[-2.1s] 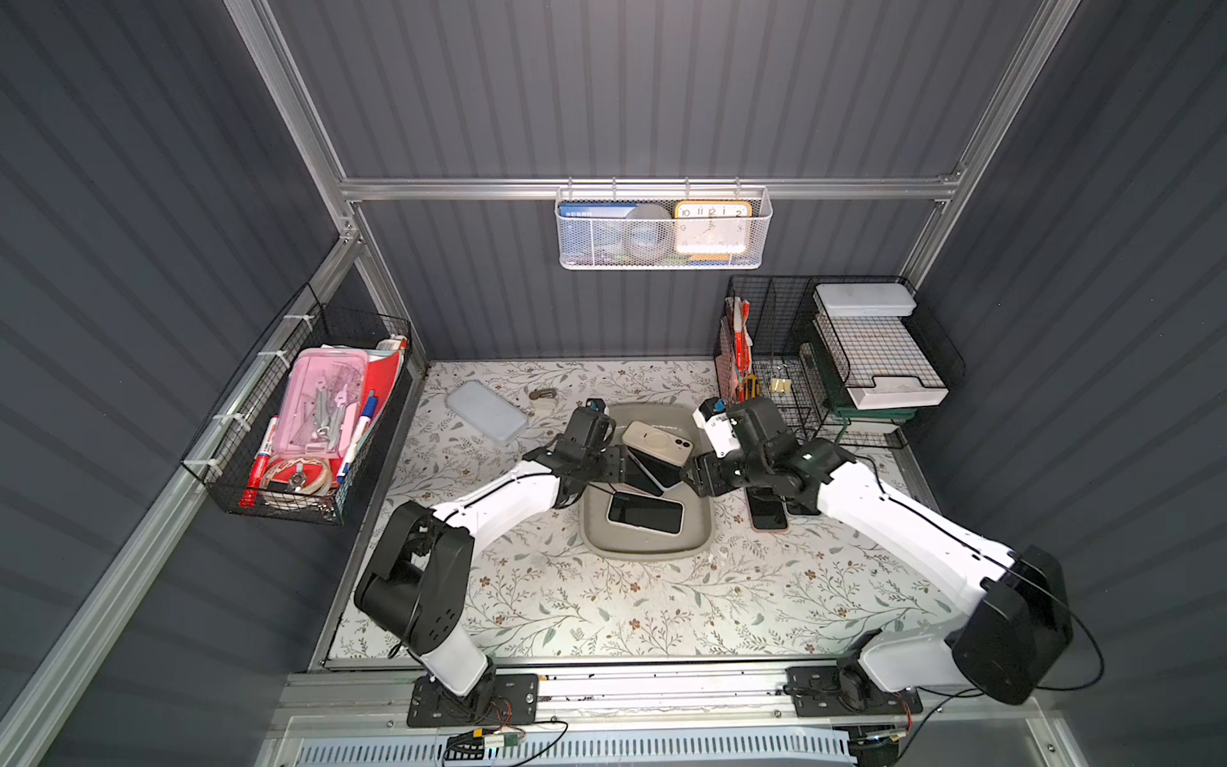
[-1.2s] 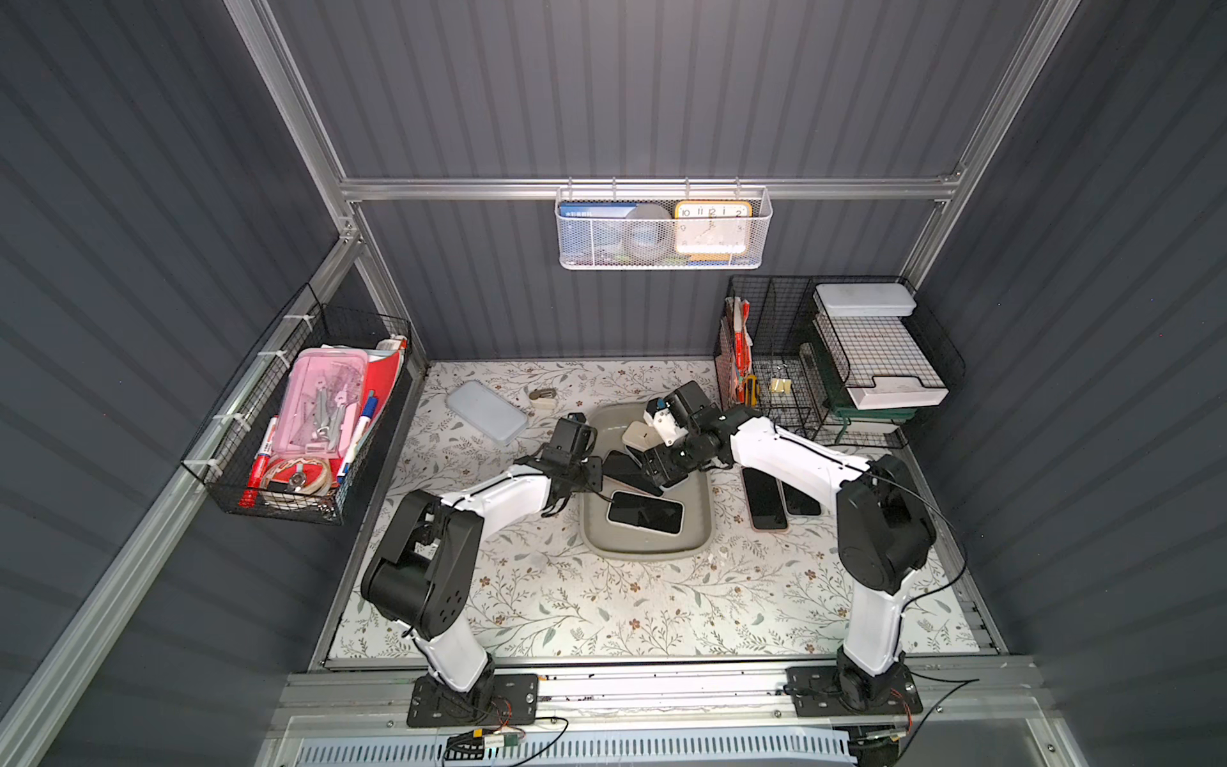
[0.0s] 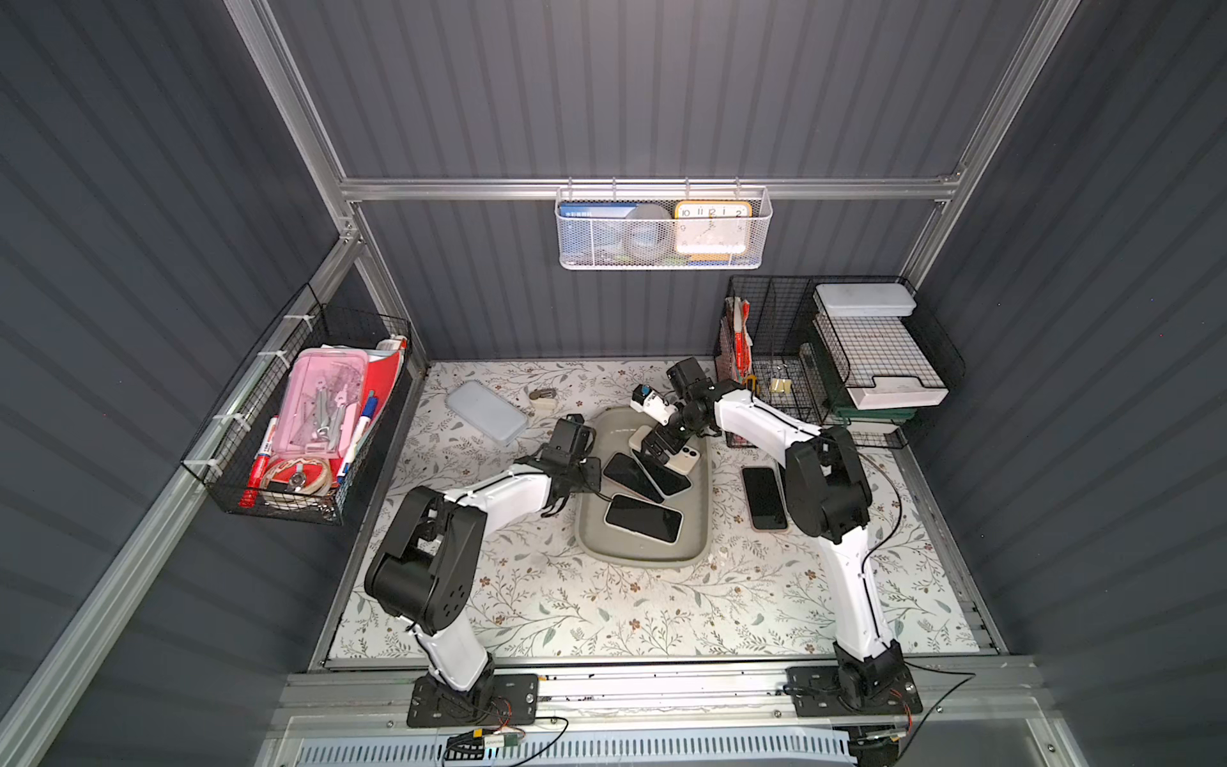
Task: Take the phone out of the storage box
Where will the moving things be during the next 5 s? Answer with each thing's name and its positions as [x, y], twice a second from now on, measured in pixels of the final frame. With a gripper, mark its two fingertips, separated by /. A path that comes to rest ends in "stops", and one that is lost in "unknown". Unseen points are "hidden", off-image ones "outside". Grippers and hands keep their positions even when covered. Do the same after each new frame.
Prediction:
beige phone: [663, 449] [663, 449] [663, 449] [663, 450] [663, 452] [665, 454] [668, 456] [671, 461] [671, 464] [671, 466] [683, 470]
right gripper: [660, 462]/[646, 447] [663, 458]/[650, 443] [666, 463]/[651, 446] [666, 464]/[650, 448] [667, 466]/[651, 450] [667, 469]/[653, 452] [664, 467]/[651, 449] [666, 474]/[656, 452] [665, 478]/[660, 455] [665, 479]/[661, 456] [676, 485]/[672, 459]

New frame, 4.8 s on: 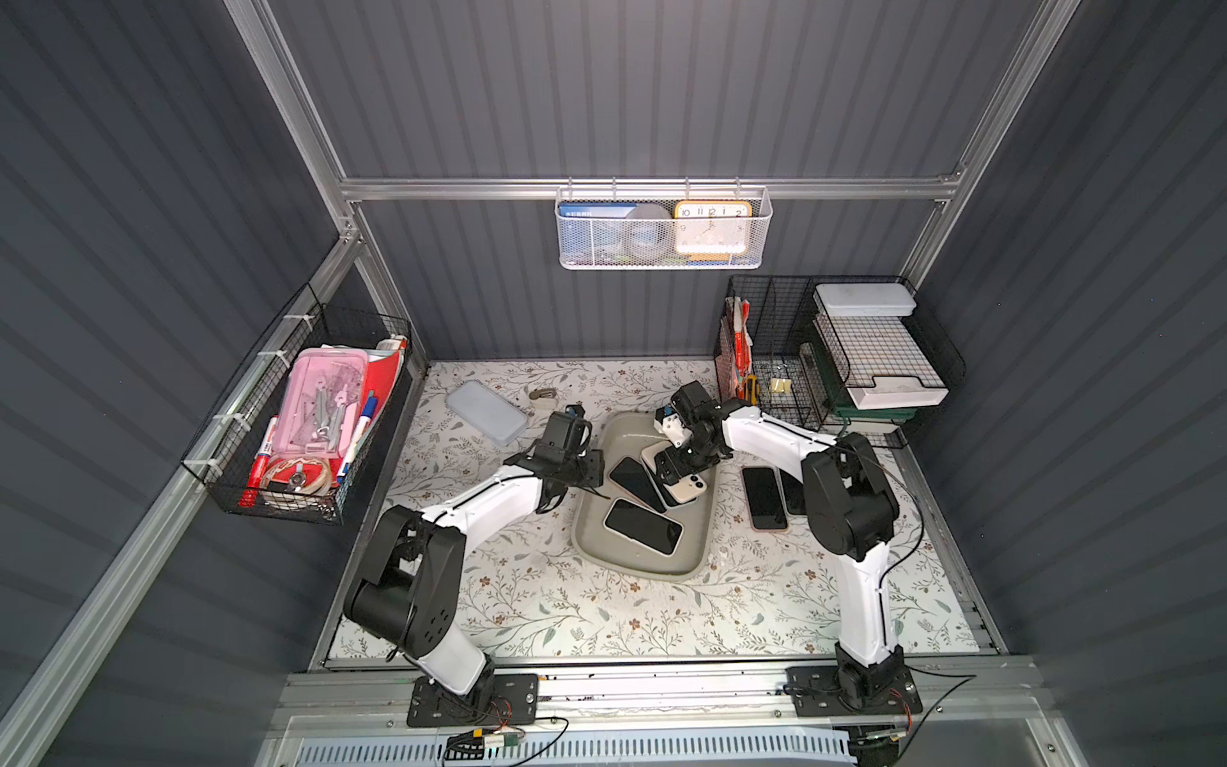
beige phone: [675, 472] [694, 468] [756, 481] [818, 494] [837, 494] [840, 490] [841, 488] [842, 487] [842, 487] hidden [842, 487]
right gripper: [667, 485]/[663, 460] [688, 485]/[684, 458] [745, 493]/[755, 472] [802, 501]/[826, 486] [820, 500]/[848, 489] [821, 496]/[853, 488] [823, 492]/[855, 486] [823, 492]/[857, 487] [824, 485]/[857, 481] [755, 494]/[750, 475] [684, 504]/[669, 480]

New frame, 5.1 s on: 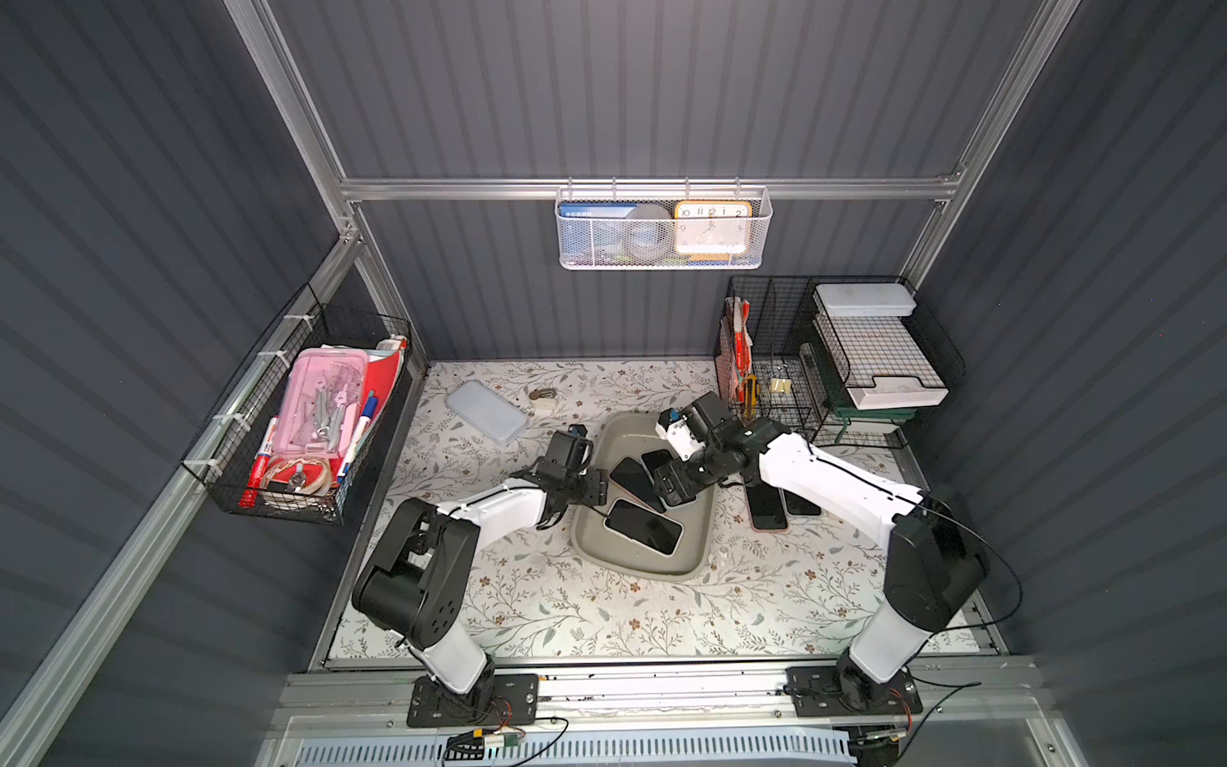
grey storage box: [646, 495] [646, 495] [646, 495] [639, 497] [638, 497] [638, 497] [638, 497] [638, 497] [638, 492] [632, 475] [629, 468]
black phone with pale blue edge: [667, 477] [667, 477] [667, 477] [660, 479] [660, 479] [660, 479] [660, 479] [660, 468] [695, 462] [732, 473] [728, 494]
black phone with white edge: [642, 527] [642, 527] [642, 527] [637, 529] [637, 529] [637, 529] [637, 529] [637, 529] [635, 525] [631, 506] [629, 499]
all-black phone: [638, 483] [638, 483] [638, 483] [629, 487] [629, 487] [629, 487] [629, 487] [631, 487] [632, 483] [624, 467] [621, 460]
left gripper: [608, 518]/[610, 508] [606, 518]/[606, 514] [608, 518]/[608, 514] [601, 521]/[601, 517] [600, 522]/[600, 518] [600, 522]/[600, 518] [600, 522]/[600, 518] [601, 520]/[601, 517] [601, 514]/[601, 510] [596, 496]/[596, 492] [594, 489]/[594, 485]
right gripper: [671, 506]/[656, 481] [665, 495]/[644, 476] [672, 484]/[646, 481] [664, 469]/[639, 476] [663, 468]/[638, 476] [666, 471]/[640, 480] [667, 472]/[641, 481] [668, 461]/[643, 472] [707, 459]/[679, 468] [745, 470]/[713, 477] [743, 491]/[709, 498]

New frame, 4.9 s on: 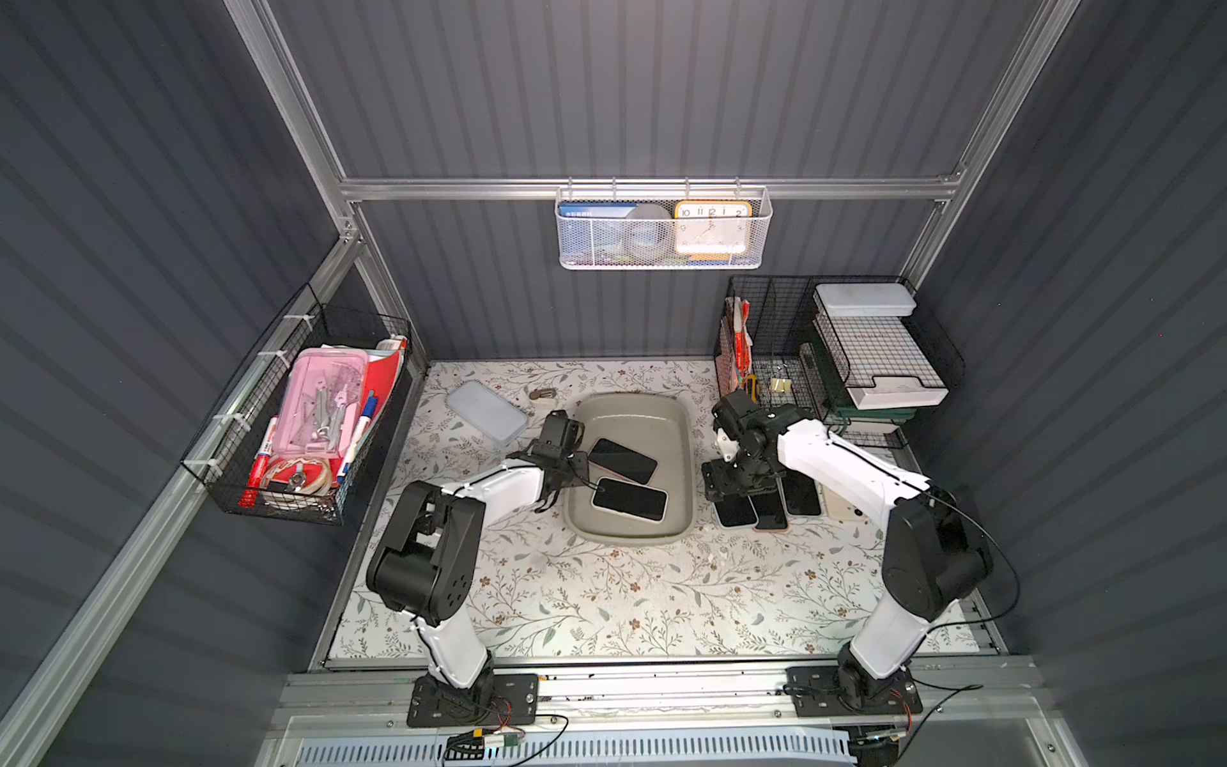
right gripper: [744, 489]/[709, 497] [741, 497]/[705, 502] [741, 501]/[702, 504] [743, 502]/[700, 504] [740, 490]/[701, 492] [705, 485]/[678, 479] [659, 494]/[642, 477] [648, 522]/[627, 507] stops

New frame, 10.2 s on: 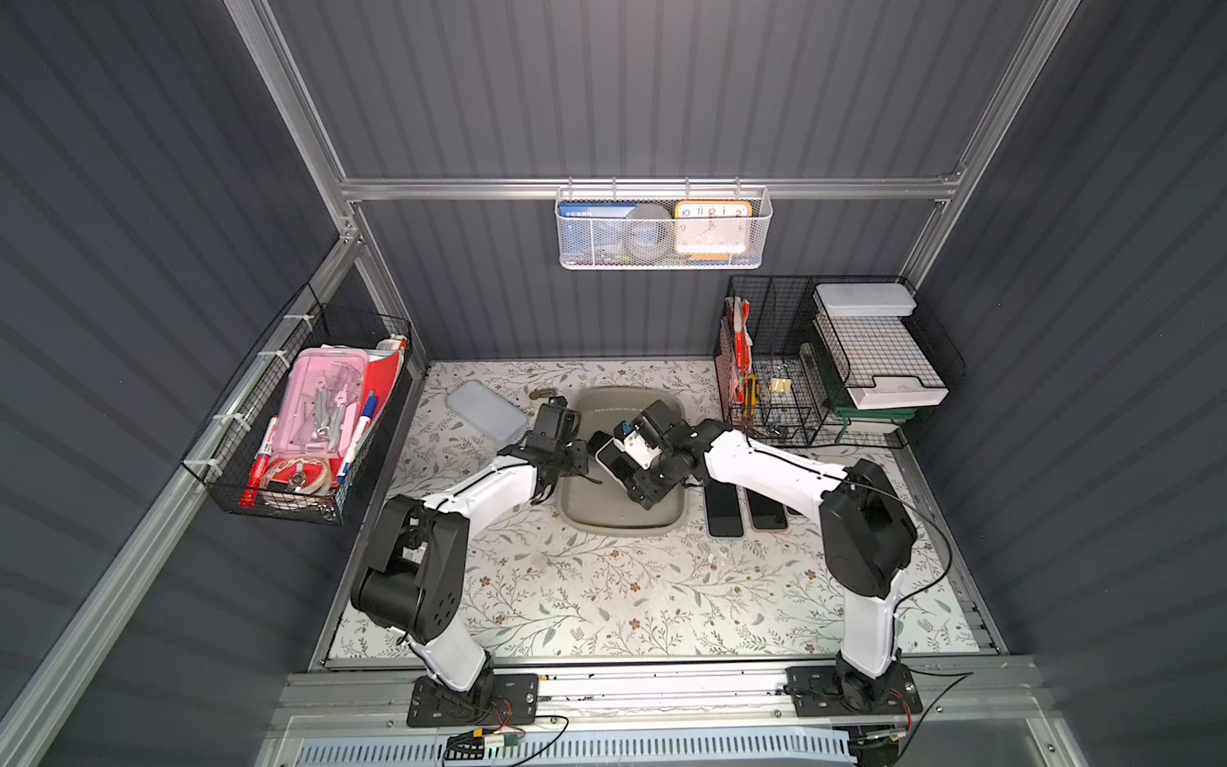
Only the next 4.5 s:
black phone with white edge: [627, 470] [677, 477] [734, 523] [738, 554] [740, 573] stops
right gripper: [646, 506]/[629, 489] [692, 513]/[672, 500] [754, 543]/[721, 546] [757, 569]/[725, 573] [757, 585]/[723, 589] [754, 586]/[717, 589] [754, 589]/[713, 591] [757, 584]/[710, 586] [732, 548]/[692, 545] [684, 518]/[663, 502]

